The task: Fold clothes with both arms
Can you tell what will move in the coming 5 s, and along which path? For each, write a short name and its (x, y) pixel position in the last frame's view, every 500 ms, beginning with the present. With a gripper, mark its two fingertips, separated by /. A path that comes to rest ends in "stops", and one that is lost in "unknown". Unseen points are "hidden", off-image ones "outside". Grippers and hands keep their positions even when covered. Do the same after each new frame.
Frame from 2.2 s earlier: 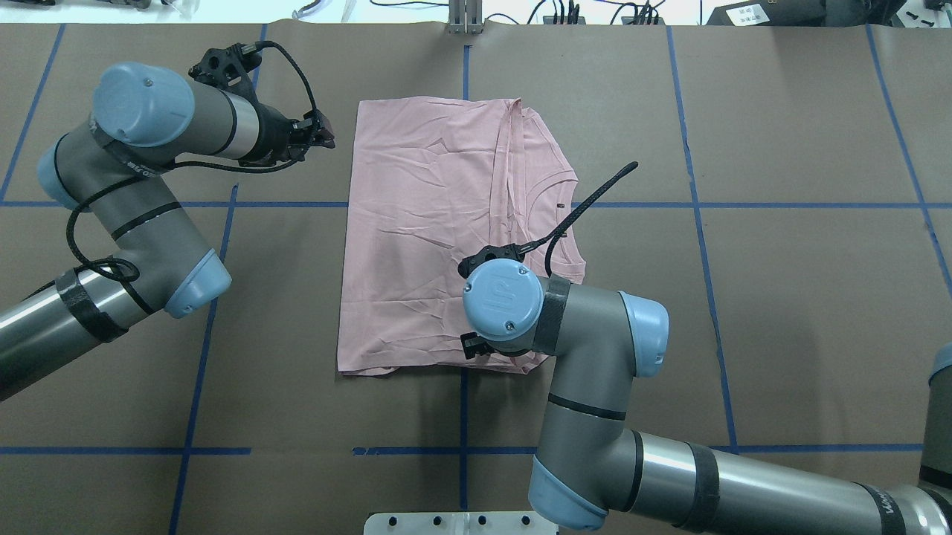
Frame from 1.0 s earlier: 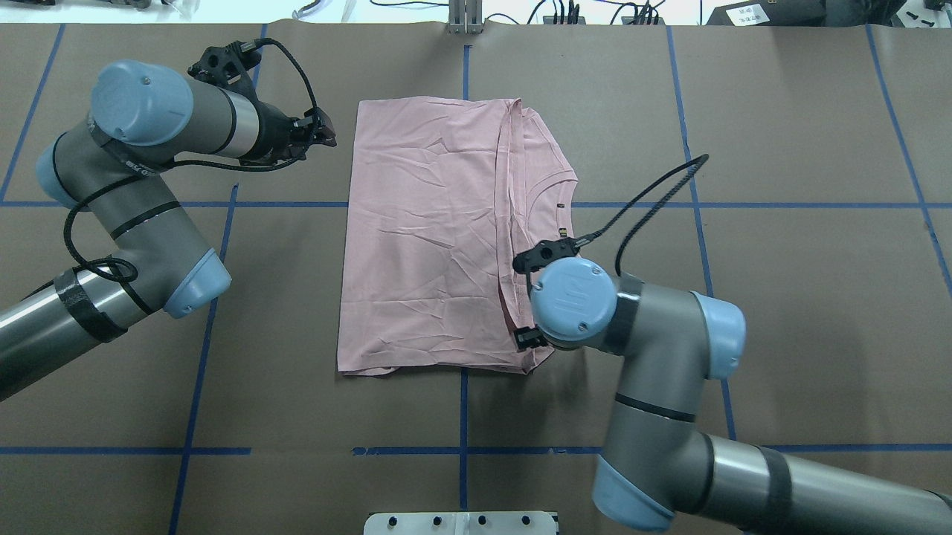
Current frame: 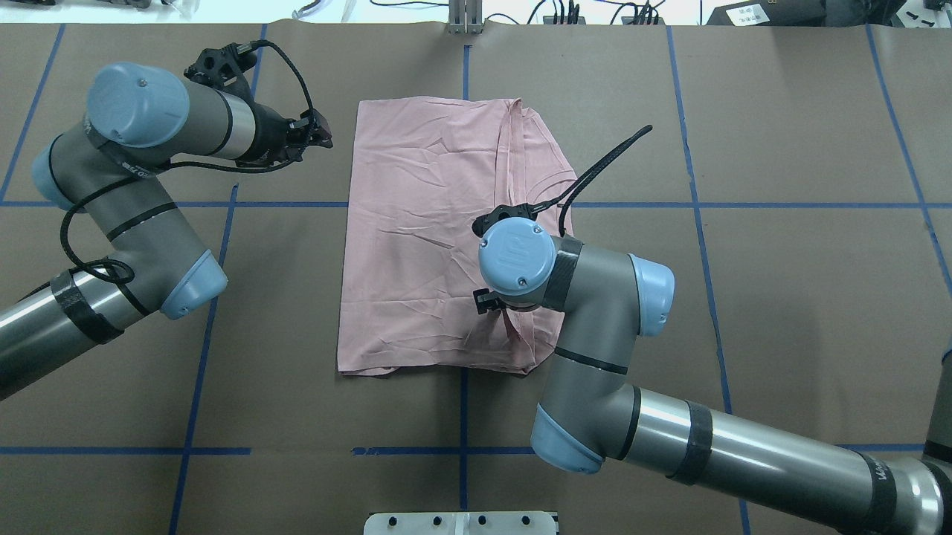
robot's right gripper: (500, 306)/(552, 291) (537, 294)/(589, 279) (569, 294)/(621, 278) (525, 294)/(581, 294) (516, 327)/(552, 347) (524, 343)/(554, 363) (526, 342)/(553, 360) (526, 343)/(551, 359) (536, 350)/(540, 352) (535, 347)/(537, 348) (517, 327)/(553, 351)

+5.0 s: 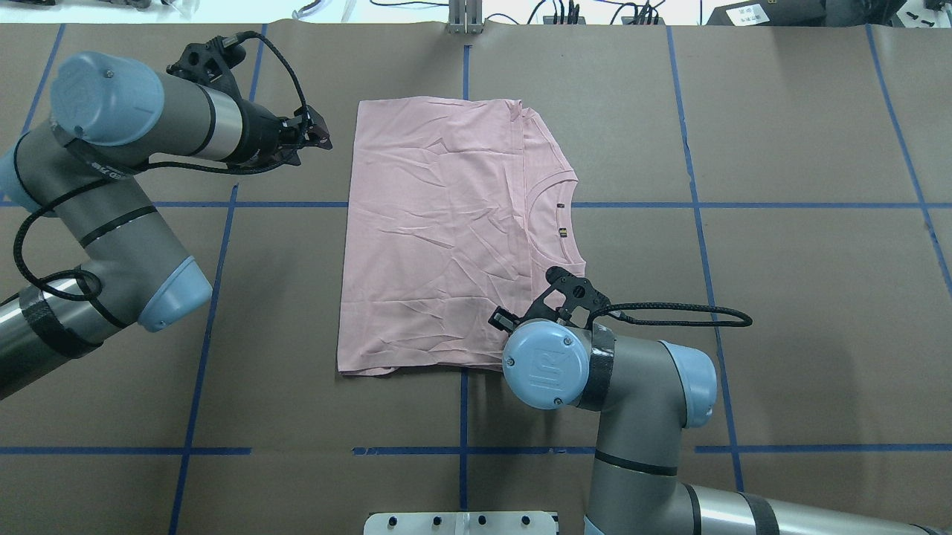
robot's left gripper: (300, 159)/(330, 144) (298, 160)/(327, 146) (298, 160)/(327, 145) (298, 160)/(327, 145) (298, 160)/(327, 145) (298, 160)/(327, 145) (298, 160)/(327, 145) (298, 160)/(327, 145) (297, 160)/(326, 143) (297, 160)/(326, 143) (318, 189)/(346, 169)
robot's right gripper: (517, 327)/(552, 351) (517, 328)/(555, 353) (522, 331)/(553, 351) (525, 333)/(552, 351) (539, 344)/(539, 345) (536, 349)/(537, 349) (519, 338)/(552, 361) (521, 339)/(553, 361) (527, 344)/(546, 356) (533, 350)/(534, 350) (532, 347)/(532, 347)

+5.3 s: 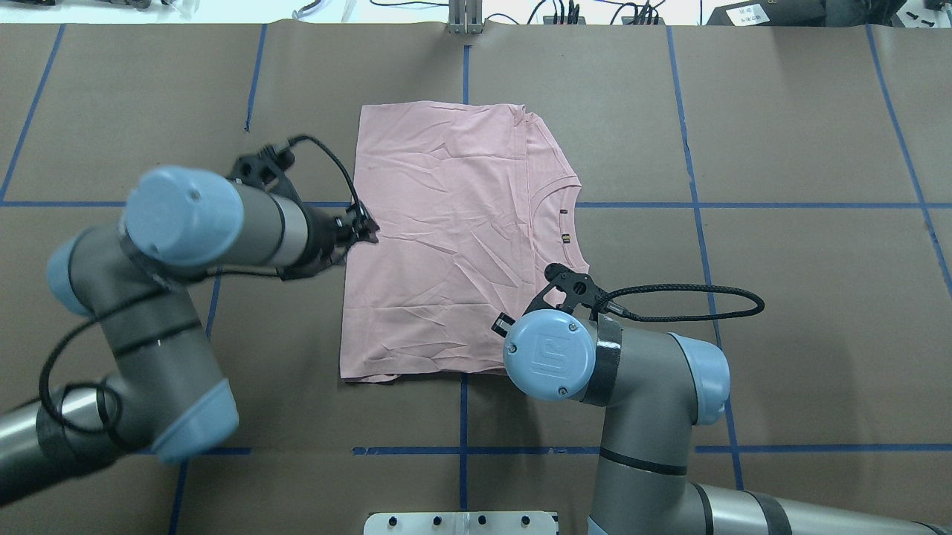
pink T-shirt: (458, 239) (460, 241) (460, 241) (460, 241) (463, 249) (476, 278) (476, 261) (476, 253) (476, 246) stops
robot's left gripper: (343, 257)/(373, 237) (339, 354)/(370, 334) (339, 384)/(369, 364) (347, 385)/(356, 380) (359, 382)/(360, 381) (350, 389)/(350, 388) (372, 283)/(373, 283) (375, 217)/(376, 216) (371, 180)/(373, 179) (344, 143)/(375, 134) (386, 175)/(399, 171)
robot's right gripper: (533, 346)/(533, 347) (536, 347)/(537, 347) (536, 347)/(536, 348) (536, 347)/(537, 348) (538, 348)/(539, 348) (566, 374)/(567, 374) (546, 272)/(547, 272) (540, 223)/(541, 224) (528, 187)/(529, 188) (541, 127)/(571, 152) (556, 130)/(597, 162)

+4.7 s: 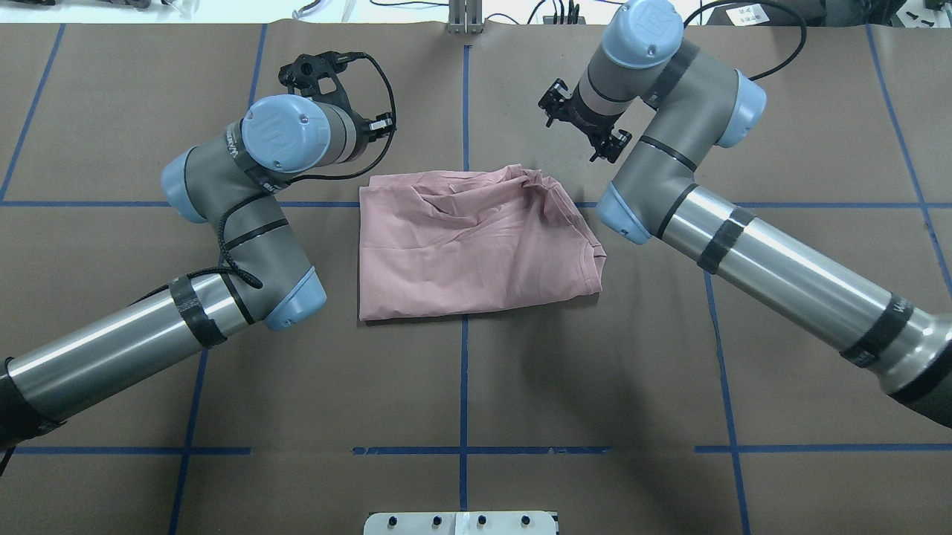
robot's left gripper: (353, 143)/(383, 134) (419, 210)/(419, 210) (468, 245)/(468, 245) (466, 187)/(466, 187) (432, 112)/(432, 112) (427, 152)/(427, 152) (435, 221)/(435, 221) (418, 181)/(418, 181) (348, 117)/(348, 117) (190, 92)/(191, 92) (30, 87)/(30, 87)
robot's right gripper: (550, 128)/(588, 157) (559, 132)/(601, 164) (570, 138)/(612, 170) (576, 144)/(617, 176) (576, 146)/(618, 178) (573, 147)/(616, 179) (572, 147)/(615, 180) (572, 152)/(615, 184) (593, 146)/(637, 178) (685, 139)/(734, 162) (787, 141)/(839, 156)

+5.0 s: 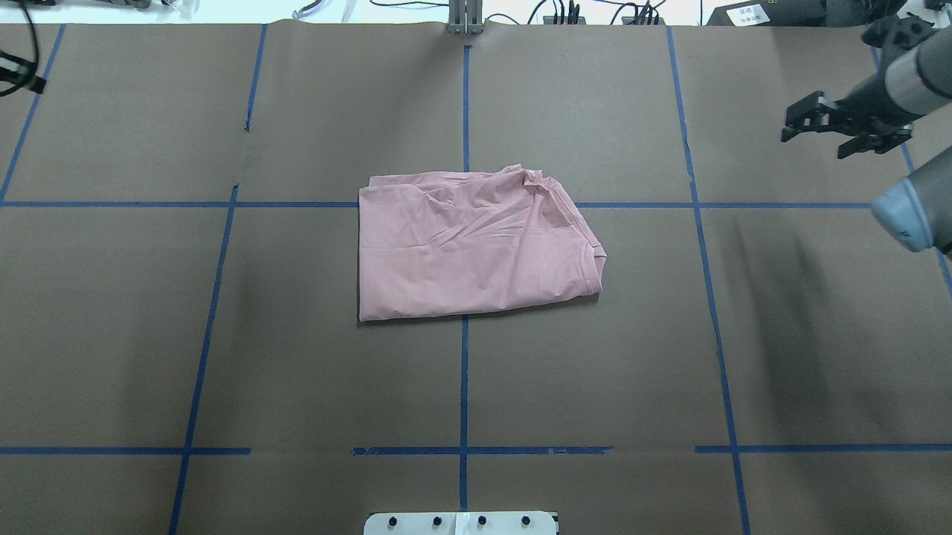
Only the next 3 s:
robot's left gripper: (38, 86)/(38, 86) outside outside outside outside outside outside
robot's right gripper: (783, 140)/(835, 155) (856, 170)/(910, 178) (936, 186)/outside outside outside stops

